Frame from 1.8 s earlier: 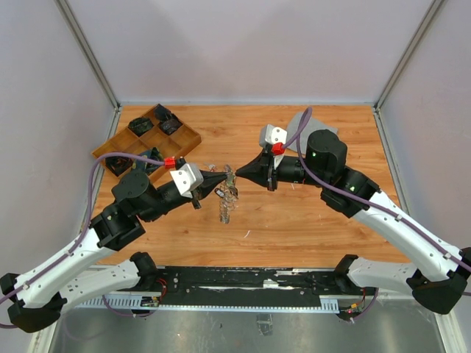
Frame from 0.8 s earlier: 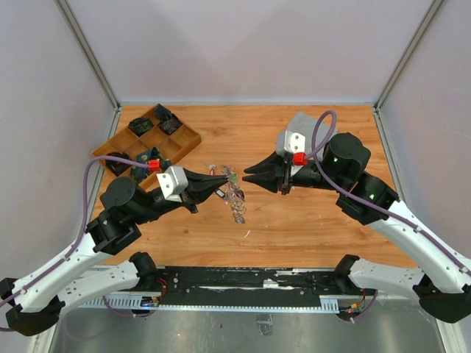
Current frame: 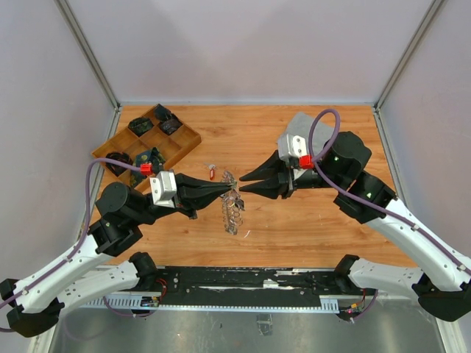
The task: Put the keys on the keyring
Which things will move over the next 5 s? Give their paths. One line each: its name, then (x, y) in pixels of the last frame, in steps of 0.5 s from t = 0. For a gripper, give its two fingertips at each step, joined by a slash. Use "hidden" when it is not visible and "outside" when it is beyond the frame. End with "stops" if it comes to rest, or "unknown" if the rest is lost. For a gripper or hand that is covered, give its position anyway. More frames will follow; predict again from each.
large metal keyring with small rings and keys: (232, 203) (234, 204) (237, 205) (240, 206) (255, 205) (254, 208) (252, 209) (254, 208) (248, 212) (245, 208) (244, 205)
robot's left gripper: (230, 186)/(230, 186) (232, 187)/(232, 187) (232, 187)/(232, 187) (234, 179)/(236, 187) (245, 182)/(248, 190) (249, 186)/(251, 194) (252, 189)/(253, 194) (253, 193)/(253, 193) (247, 194)/(247, 194) (245, 189)/(245, 189) (243, 186)/(243, 186)
robot's right gripper: (240, 188)/(239, 180) (237, 189)/(236, 182) (235, 188)/(235, 187) (242, 189)/(242, 188) (257, 189)/(257, 188) (256, 192)/(256, 192) (254, 192)/(254, 192) (254, 194)/(254, 190) (256, 186)/(259, 179) (256, 173)/(258, 171) (250, 184)/(252, 182)

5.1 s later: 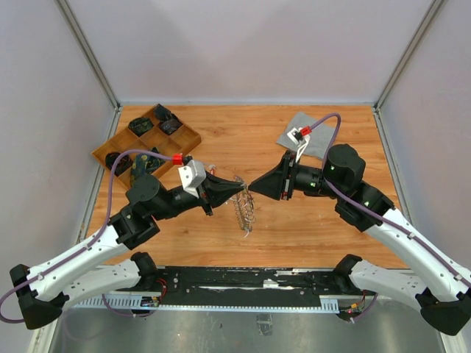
large metal keyring with small rings and keys: (244, 204) (243, 205) (243, 204) (243, 205) (243, 206) (242, 212) (242, 216) (243, 216) (244, 216) (246, 215) (248, 213)
robot's left gripper: (243, 186)/(243, 186) (242, 185)/(242, 185) (242, 185)/(242, 185) (242, 186)/(242, 186) (242, 187)/(242, 187) (241, 193)/(241, 193) (242, 197)/(242, 197) (244, 198)/(244, 198) (244, 198)/(244, 198) (244, 198)/(244, 198) (243, 192)/(244, 201)
robot's right gripper: (249, 186)/(251, 184) (248, 185)/(249, 184) (248, 184)/(248, 184) (249, 185)/(249, 185) (247, 187)/(248, 186) (257, 192)/(258, 184) (250, 200)/(249, 190) (246, 201)/(246, 195) (245, 203)/(245, 196) (244, 200)/(244, 200) (250, 197)/(250, 197)

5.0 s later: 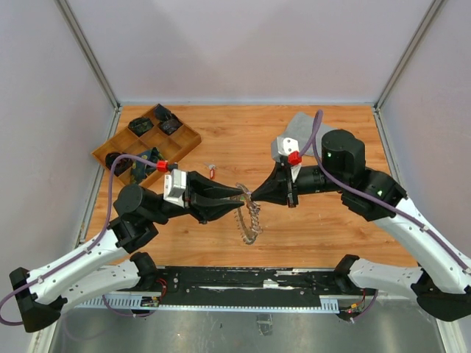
large metal keyring with small rings and keys: (248, 213) (251, 215) (254, 217) (260, 216) (257, 216) (255, 216) (255, 216) (249, 215) (247, 211) (245, 208) (244, 208)
robot's left gripper: (243, 192)/(244, 201) (250, 189)/(251, 197) (252, 192)/(253, 202) (256, 198)/(257, 203) (256, 198)/(257, 203) (257, 201)/(257, 203) (256, 202)/(256, 202) (251, 198)/(251, 198) (246, 191)/(246, 191) stops
robot's right gripper: (251, 197)/(251, 196) (261, 204)/(261, 204) (264, 201)/(264, 201) (261, 203)/(261, 203) (259, 204)/(259, 204) (258, 205)/(258, 204) (258, 203)/(258, 201) (262, 194)/(264, 188) (258, 183)/(261, 180) (251, 184)/(254, 182) (249, 186)/(252, 184)

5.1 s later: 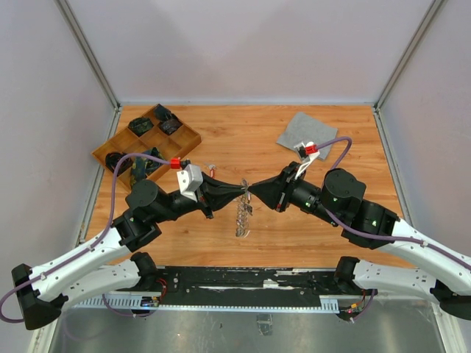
large metal keyring with small rings and keys: (244, 208) (244, 208) (242, 208) (243, 209) (244, 212) (242, 218) (238, 221) (237, 221) (239, 219) (245, 219) (252, 220)
robot's left gripper: (244, 189)/(244, 189) (244, 189)/(244, 189) (244, 189)/(244, 189) (244, 190)/(244, 190) (245, 192)/(245, 192) (240, 200)/(240, 200) (240, 202)/(240, 202) (242, 203)/(242, 203) (242, 204)/(242, 204) (243, 202)/(243, 203) (244, 195)/(244, 204)
robot's right gripper: (249, 187)/(251, 185) (249, 187)/(250, 187) (250, 189)/(250, 189) (248, 191)/(249, 191) (256, 191)/(259, 186) (249, 208)/(250, 201) (252, 205)/(253, 198) (246, 206)/(247, 199) (241, 207)/(242, 204) (243, 206)/(243, 205) (252, 197)/(252, 197)

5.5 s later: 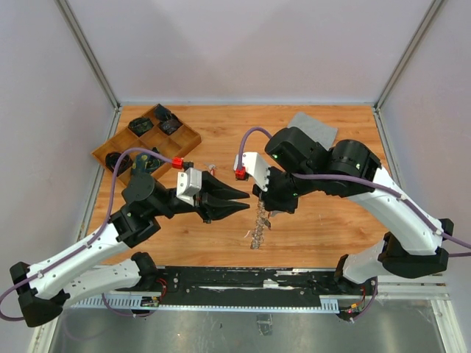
large metal keyring with small rings and keys: (261, 221) (255, 222) (252, 221) (252, 220) (252, 220) (252, 221) (253, 221) (252, 219) (245, 220) (239, 215) (238, 213)
robot's left gripper: (249, 196)/(250, 204) (254, 198)/(254, 206) (256, 199)/(256, 207) (256, 203)/(256, 205) (256, 205)/(256, 205) (256, 202)/(256, 206) (256, 204)/(256, 205) (255, 203)/(255, 203) (245, 201)/(245, 201) (238, 195)/(238, 195) (237, 194)/(237, 194)
robot's right gripper: (266, 208)/(266, 208) (264, 209)/(264, 208) (258, 209)/(258, 208) (258, 209)/(258, 209) (258, 208)/(258, 208) (257, 208)/(258, 208) (257, 208)/(258, 208) (257, 207)/(257, 204) (252, 200)/(254, 195) (246, 193)/(248, 189) (242, 193)/(244, 190)

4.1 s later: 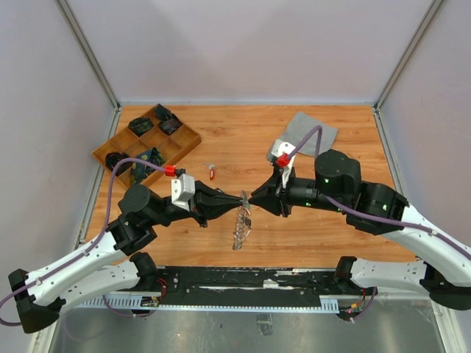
large metal keyring with small rings and keys: (242, 220) (238, 213) (238, 213) (240, 213) (237, 212) (236, 211) (237, 214) (236, 218) (241, 219) (241, 221) (243, 226)
robot's left gripper: (242, 201)/(242, 201) (238, 194)/(238, 194) (237, 194)/(237, 194) (237, 193)/(237, 193) (236, 193)/(236, 193) (236, 193)/(236, 193) (239, 195)/(239, 195) (238, 200)/(238, 200) (240, 202)/(240, 202) (242, 203)/(242, 203) (243, 205)/(243, 205)
robot's right gripper: (248, 200)/(250, 195) (244, 192)/(246, 189) (242, 193)/(245, 191) (242, 194)/(242, 193) (242, 195)/(242, 195) (241, 197)/(243, 195) (247, 198)/(249, 192) (243, 209)/(244, 201) (242, 212)/(242, 204) stops

